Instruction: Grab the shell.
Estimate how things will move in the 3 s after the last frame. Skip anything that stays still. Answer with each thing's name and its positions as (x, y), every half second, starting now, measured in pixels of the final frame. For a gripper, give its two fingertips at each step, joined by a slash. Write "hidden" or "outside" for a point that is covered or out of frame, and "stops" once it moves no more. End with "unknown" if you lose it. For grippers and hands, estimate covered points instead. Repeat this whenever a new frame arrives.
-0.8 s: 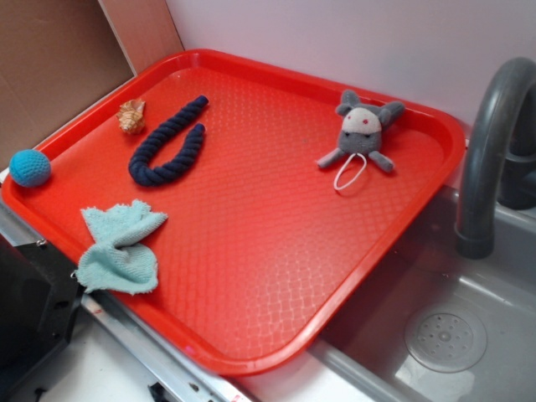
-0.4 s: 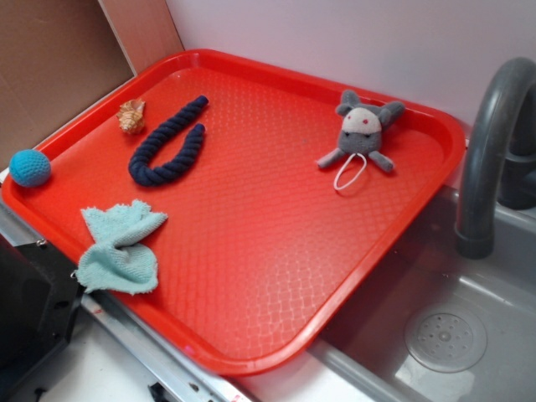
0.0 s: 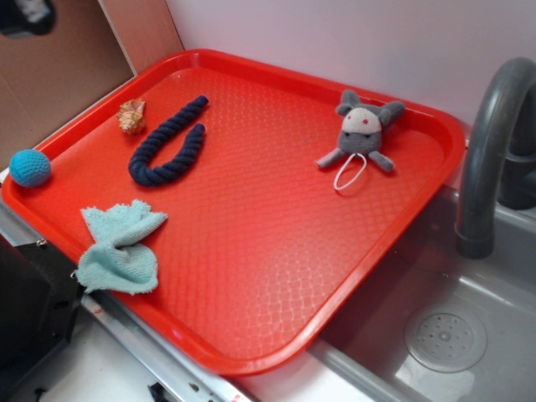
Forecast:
tan spiral seashell: (131, 116) (131, 116) (132, 116) (133, 115) (134, 114) (129, 93) (119, 52)
robot's right gripper: outside/(43, 11) (49, 76)/(111, 49) (96, 122)/(145, 93) (120, 125)/(166, 99) (134, 130)/(168, 112) (129, 128)/(162, 113) (120, 56)/(160, 47)

